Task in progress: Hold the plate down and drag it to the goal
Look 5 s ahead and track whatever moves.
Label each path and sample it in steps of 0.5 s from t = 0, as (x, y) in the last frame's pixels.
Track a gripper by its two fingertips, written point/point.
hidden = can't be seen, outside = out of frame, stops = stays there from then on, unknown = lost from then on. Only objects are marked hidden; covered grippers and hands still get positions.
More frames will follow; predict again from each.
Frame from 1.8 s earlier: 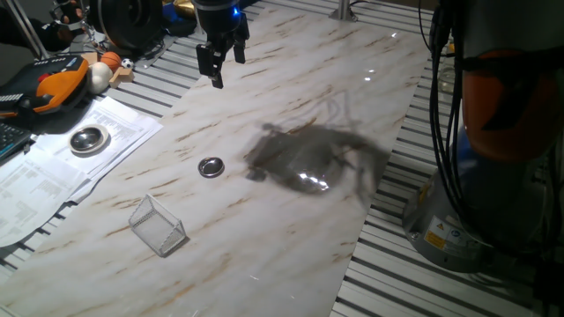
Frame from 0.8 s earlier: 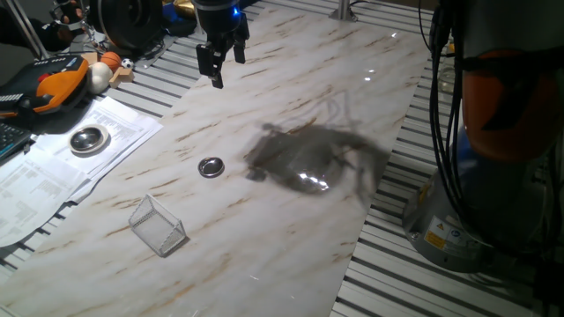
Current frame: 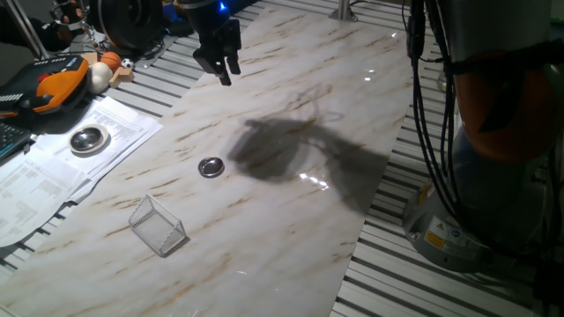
gripper: (225, 84)/(236, 72) (230, 80)/(232, 78) (231, 79)/(231, 79) (230, 79)/(230, 79) (231, 79)/(231, 79) (225, 84)/(225, 84) (214, 109)/(214, 109) (213, 126)/(213, 126) (215, 133)/(215, 133) stops

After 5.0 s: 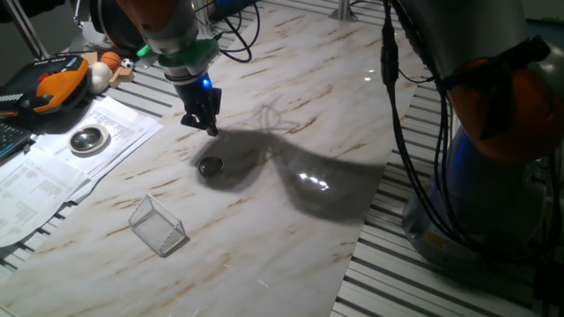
gripper: (213, 133)/(213, 133) (209, 139)/(209, 139) (214, 147)/(214, 147) (220, 153)/(220, 153) (218, 156)/(218, 156) (218, 152)/(218, 152) (218, 153)/(218, 153) (214, 157)/(214, 157) (208, 168)/(208, 168) (206, 173)/(206, 173) (205, 174)/(205, 174)

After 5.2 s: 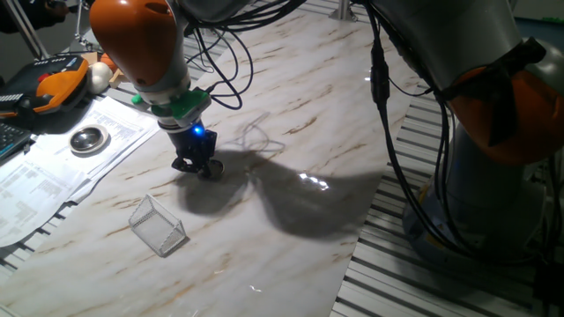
small round metal plate: (211, 169) (210, 170) (208, 173) (206, 176) (206, 177) (205, 178) (205, 178) (203, 180) (201, 181) (200, 182) (199, 185)
gripper: (205, 174)/(205, 174) (204, 175)/(204, 175) (203, 177)/(203, 177) (201, 181)/(201, 181) (200, 182)/(200, 182) (199, 183)/(199, 183) (199, 183)/(199, 183) (198, 186)/(198, 186) (197, 187)/(197, 187) (196, 188)/(196, 188) (194, 193)/(194, 193)

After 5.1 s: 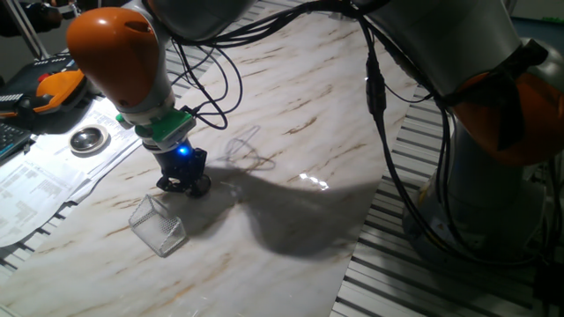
small round metal plate: (198, 186) (198, 188) (196, 192) (194, 195) (192, 198) (190, 201) (188, 203) stops
gripper: (194, 193)/(194, 193) (192, 194)/(192, 194) (189, 198)/(189, 198) (186, 201)/(186, 201) (183, 203)/(183, 203) (182, 207)/(182, 207) (181, 207)/(181, 207) (184, 198)/(184, 198) (193, 183)/(193, 183) (196, 187)/(196, 187) (196, 190)/(196, 190)

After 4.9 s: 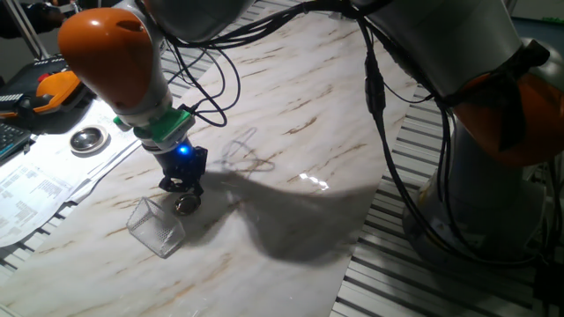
small round metal plate: (187, 204) (186, 206) (185, 208) (182, 211) (179, 214) (179, 214) (180, 218) stops
gripper: (196, 191)/(196, 191) (196, 192)/(196, 192) (194, 195)/(194, 195) (190, 200)/(190, 200) (186, 204)/(186, 204) (185, 206)/(185, 206) (185, 205)/(185, 205) (185, 203)/(185, 203) stops

